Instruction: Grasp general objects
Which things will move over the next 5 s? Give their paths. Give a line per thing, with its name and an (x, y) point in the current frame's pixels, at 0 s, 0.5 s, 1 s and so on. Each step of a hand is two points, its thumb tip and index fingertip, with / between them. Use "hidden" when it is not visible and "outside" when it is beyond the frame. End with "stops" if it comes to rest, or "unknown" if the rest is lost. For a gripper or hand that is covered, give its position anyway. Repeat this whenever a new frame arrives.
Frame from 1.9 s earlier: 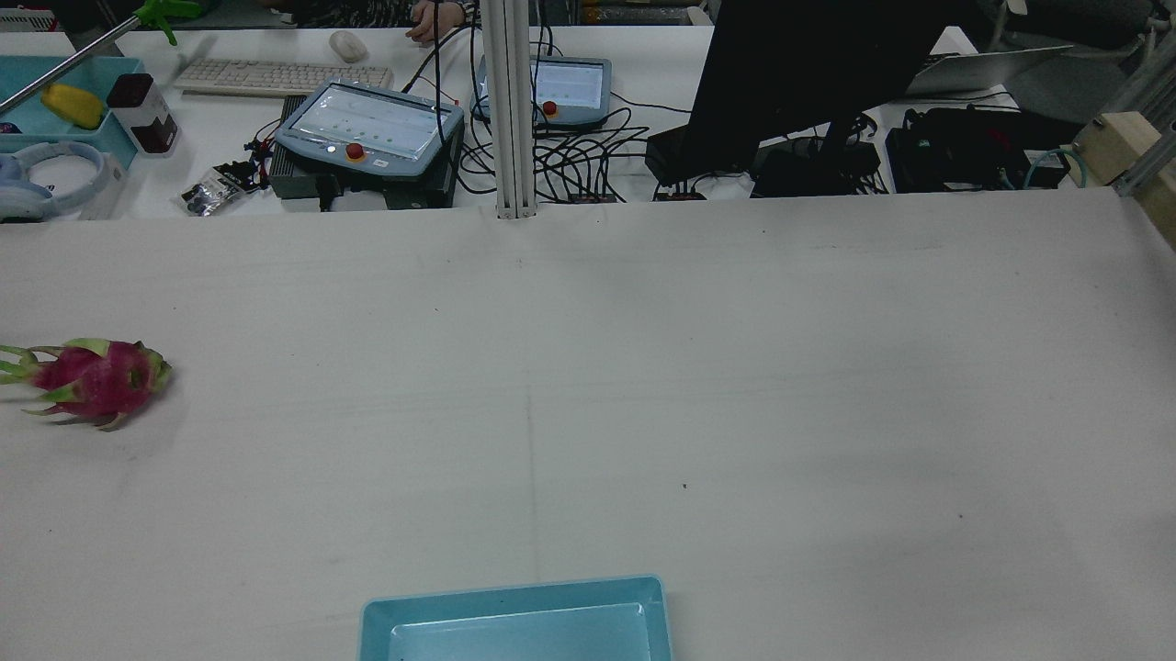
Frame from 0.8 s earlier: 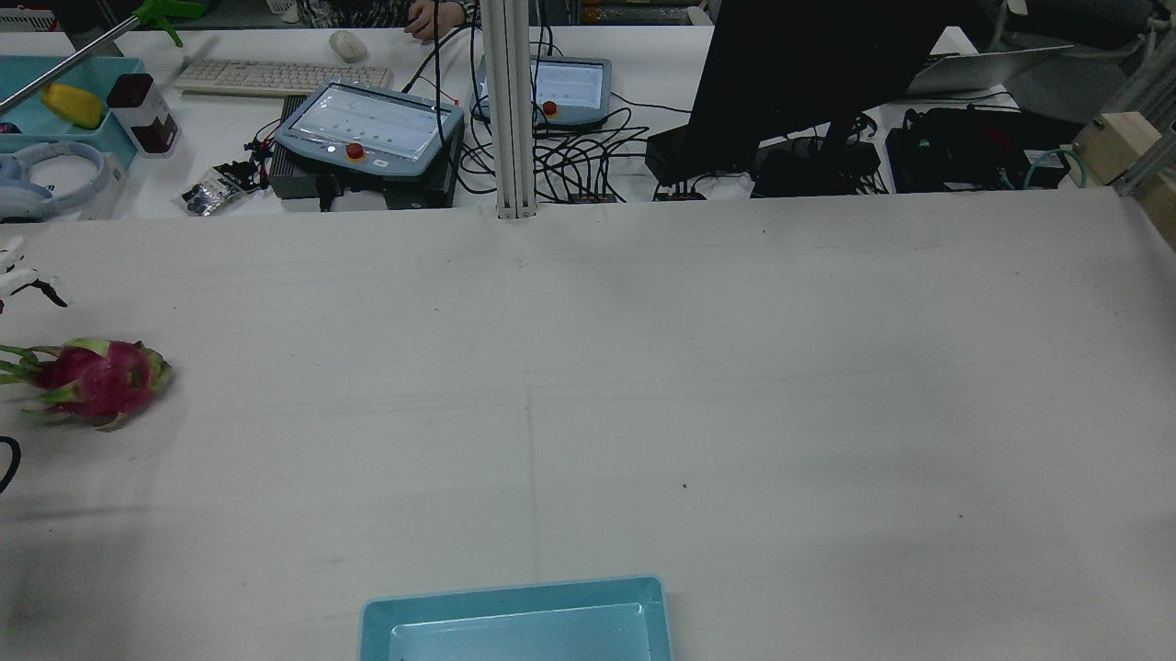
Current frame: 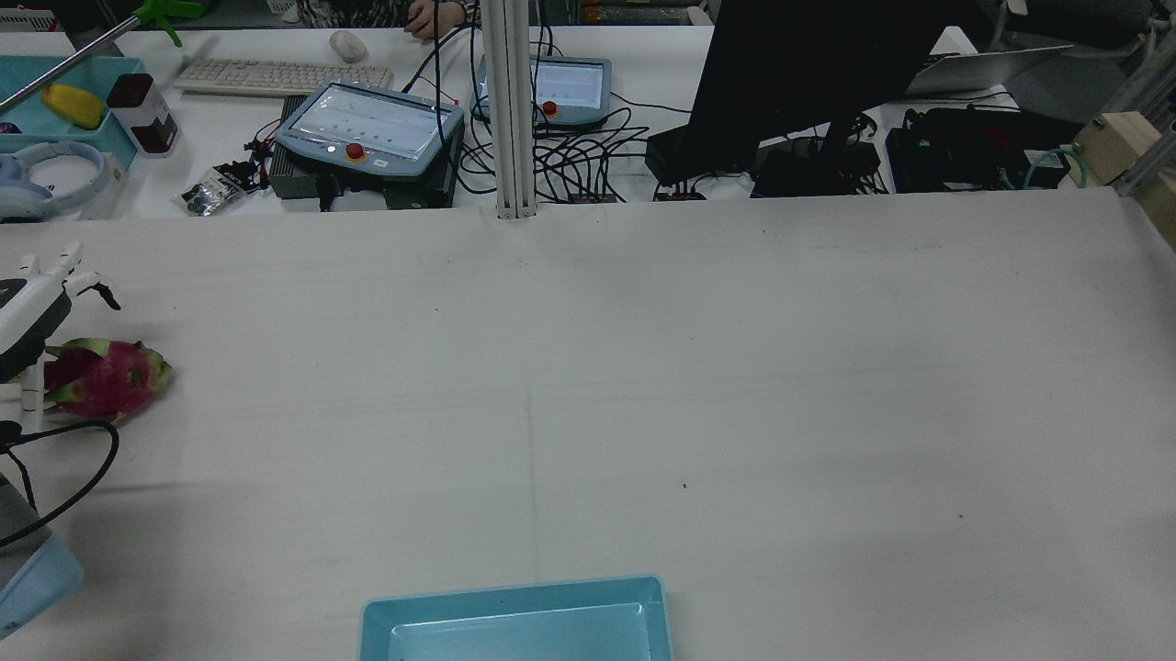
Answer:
pink dragon fruit: (101, 382) (101, 382) (101, 382) (102, 382) (105, 382) (105, 386) (117, 384) (168, 358) (218, 320) (284, 319) (435, 481)
left white and black robot hand: (31, 430)/(118, 308) (40, 441)/(127, 325) (42, 442)/(128, 325) (58, 453)/(149, 342) (71, 456)/(159, 350) (80, 459)/(153, 355) (90, 453)/(162, 352) (128, 431)/(211, 320) (156, 393)/(266, 283) (195, 396)/(342, 286) (325, 554)/(502, 454)

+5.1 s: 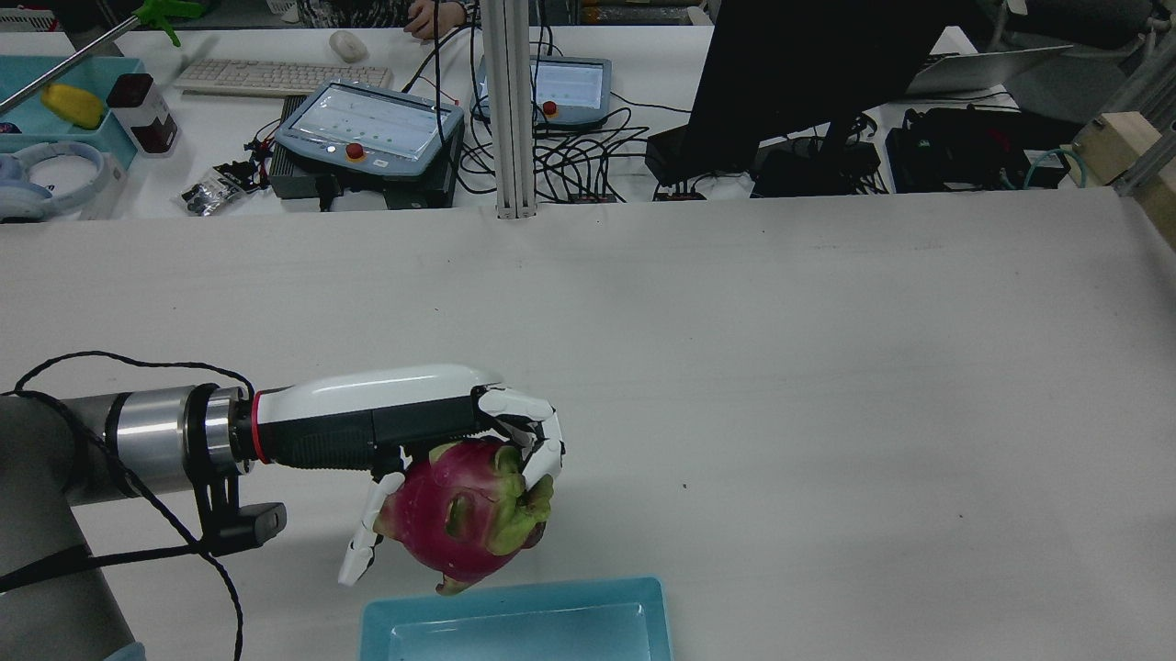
pink dragon fruit: (461, 510) (524, 646) hidden hidden hidden hidden (495, 652) stops
light blue plastic tray: (516, 628) (516, 628) (497, 625) (485, 623) stops
left white and black robot hand: (347, 582)/(529, 485) (410, 659)/(586, 647) (288, 659)/(452, 657) (274, 659)/(491, 639) (304, 659)/(519, 626) (336, 659)/(539, 615) (357, 659)/(546, 601) outside outside outside outside

